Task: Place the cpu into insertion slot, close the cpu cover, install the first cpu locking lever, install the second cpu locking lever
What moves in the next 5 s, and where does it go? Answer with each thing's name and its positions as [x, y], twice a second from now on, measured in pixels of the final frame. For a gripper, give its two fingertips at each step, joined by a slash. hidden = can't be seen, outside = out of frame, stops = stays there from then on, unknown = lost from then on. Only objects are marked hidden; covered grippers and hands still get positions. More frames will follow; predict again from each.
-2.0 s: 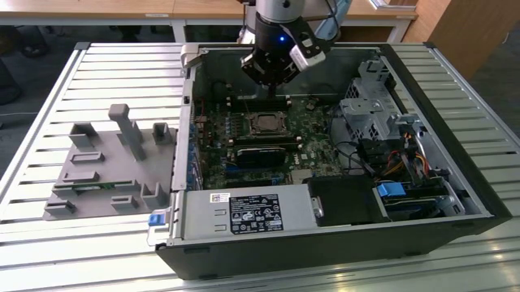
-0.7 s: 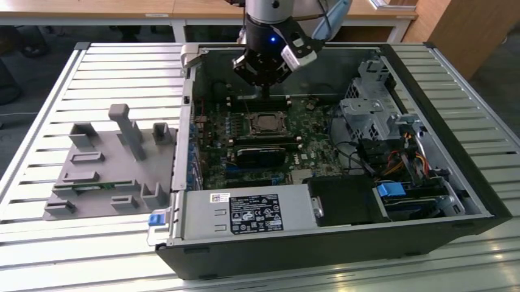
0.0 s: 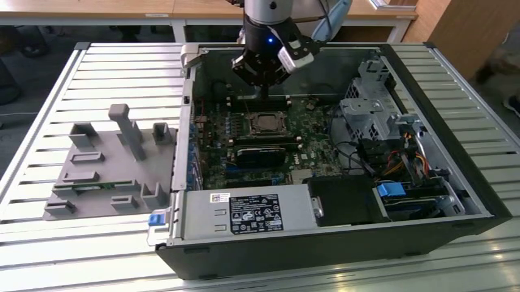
gripper: [265, 111]/[265, 111] [265, 111]/[265, 111] [263, 112]/[263, 112] [258, 112]/[258, 112] [252, 113]/[252, 113] [246, 114]/[246, 114] [243, 114]/[243, 114] [240, 114]/[240, 114] [238, 114]/[238, 114] stops

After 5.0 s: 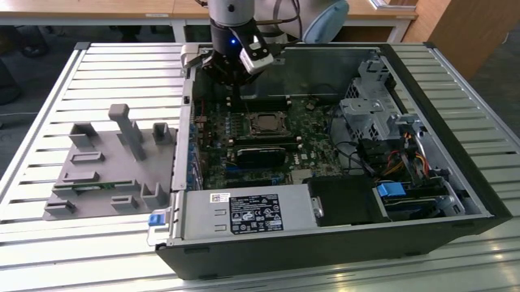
metal CPU locking lever: [246, 104] [247, 104] [249, 103] [254, 104] [262, 106] stops
gripper: [237, 111]/[237, 111] [241, 110]/[240, 110] [246, 110]/[246, 110] [251, 109]/[251, 109] [254, 109]/[254, 109] [255, 108]/[255, 108] [257, 109]/[257, 109] [259, 110]/[259, 110] [261, 112]/[261, 112] [264, 112]/[264, 112] [265, 112]/[265, 112]

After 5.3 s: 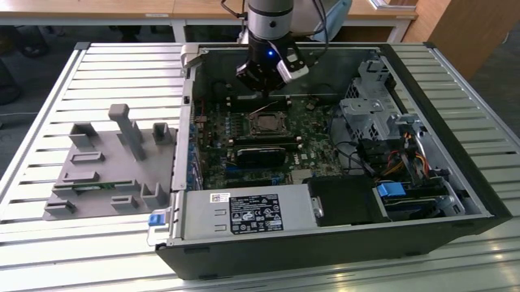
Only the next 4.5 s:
gripper: [266, 113]/[266, 113] [268, 113]/[268, 113] [269, 113]/[269, 113] [270, 113]/[270, 113] [271, 114]/[271, 114] [272, 116]/[272, 116] [274, 117]/[273, 117] [274, 119]/[274, 119] stops

